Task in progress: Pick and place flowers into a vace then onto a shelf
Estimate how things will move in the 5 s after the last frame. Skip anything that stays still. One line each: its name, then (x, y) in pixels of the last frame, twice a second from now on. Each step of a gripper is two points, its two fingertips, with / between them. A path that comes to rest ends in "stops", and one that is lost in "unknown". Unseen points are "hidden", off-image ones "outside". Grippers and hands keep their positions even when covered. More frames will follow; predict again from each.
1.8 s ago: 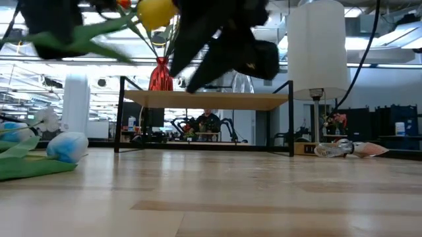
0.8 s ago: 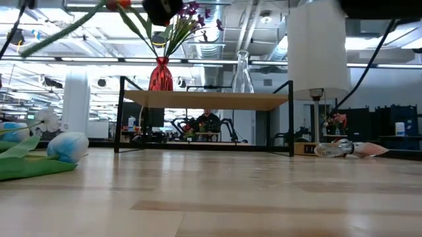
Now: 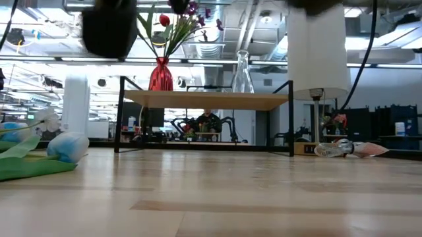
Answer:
yellow tulip: (185, 18) (199, 23) (205, 25) (204, 25) (203, 25) (205, 24) (209, 23) (212, 22) (227, 17) (195, 21) hidden
robot's left gripper: outside outside outside outside outside outside outside outside outside outside (127, 8)/outside

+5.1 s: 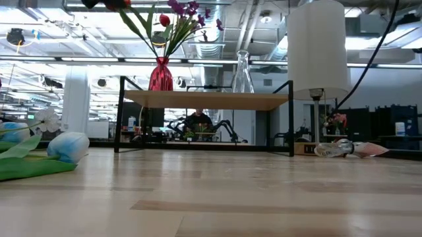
yellow tulip: hidden hidden (239, 19) (240, 27) (241, 33) (240, 38) stops
robot's left gripper: (127, 7)/outside (135, 17)/(135, 3) (138, 14)/outside (138, 14)/outside (138, 14)/outside (138, 14)/outside (138, 14)/outside (132, 8)/outside (83, 10)/outside (34, 95)/(50, 78) outside/(16, 131)
robot's right gripper: outside outside (232, 3)/(232, 3) (235, 18)/(235, 18) (232, 17)/(235, 18) (230, 24)/(239, 25) (224, 14)/(239, 15) outside outside outside outside

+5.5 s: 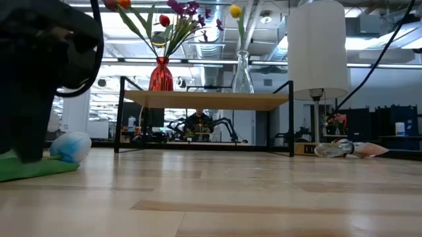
blue and white tulip: (38, 157) (50, 154) (63, 150) (145, 56) (194, 18) (232, 24) (262, 29) (263, 29) (261, 30) (248, 35) (229, 28)
robot's left gripper: (1, 177)/(32, 165) (21, 171)/(42, 163) (41, 163)/(41, 163) (191, 44)/(191, 44) outside (274, 8)/(274, 8) outside outside outside (265, 18)/(265, 18) outside

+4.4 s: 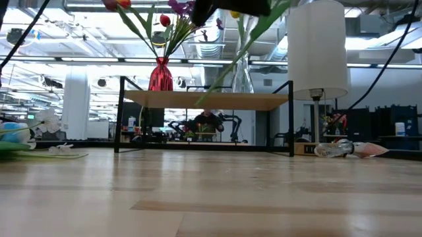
blue and white tulip: (254, 36) (224, 32) (249, 16) (270, 20) (278, 23) (277, 28) (277, 28) (268, 19) (251, 18) (244, 23) (242, 30)
robot's left gripper: (270, 13)/(270, 12) (241, 3)/(241, 3) outside outside outside outside outside outside (148, 32)/(147, 23) (143, 64)/(139, 57) (148, 64)/(145, 56)
robot's right gripper: outside outside outside outside outside outside outside outside outside outside (238, 11)/(239, 11)

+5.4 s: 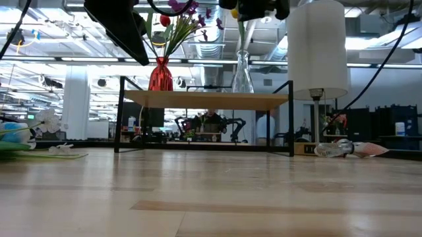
blue and white tulip: (242, 34) (241, 38) (239, 41) stops
blue and white tulip: (13, 135) (13, 135) (13, 135) (13, 135) (13, 135) (13, 135) (14, 136) (22, 129) (42, 111) (74, 90) (154, 62)
white blossom bunch with long leaves: (30, 135) (30, 135) (30, 135) (30, 135) (30, 135) (30, 135) (31, 136) (34, 130) (38, 113) (56, 96) (130, 76)
robot's left gripper: (148, 64)/(144, 56) (148, 64)/(144, 57) (139, 69)/(135, 63) (96, 74)/(81, 62) outside outside outside outside outside (69, 80)/(69, 80) (144, 61)/(144, 61)
robot's right gripper: (239, 19)/(240, 19) (238, 23)/(243, 24) (232, 21)/(243, 23) outside/(246, 0) outside outside outside outside outside outside outside

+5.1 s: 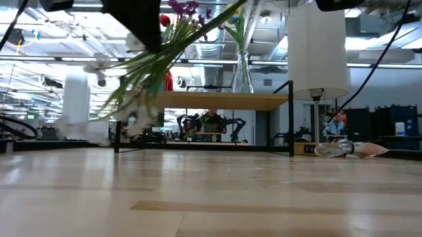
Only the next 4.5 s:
blue and white tulip: (170, 56) (177, 47) (236, 157) (245, 164) stops
white blossom bunch with long leaves: (145, 72) (146, 67) (154, 61) (158, 59) (162, 57) (164, 56) (166, 55) (167, 53) (173, 45) (177, 45)
robot's left gripper: (155, 55)/(155, 55) (169, 28)/(169, 28) (183, 14)/(183, 14) (184, 14)/(184, 14) (187, 14)/(187, 14) (192, 10)/(192, 10) (197, 12)/(197, 12) (201, 12)/(201, 12) (205, 16)/(201, 19) (196, 6)/(183, 14)
robot's right gripper: outside outside outside/(225, 20) (209, 5)/(218, 36) outside/(213, 15) outside/(205, 20) outside/(205, 19) (200, 2)/(203, 15) (201, 14)/(201, 15) (200, 17)/(200, 17)

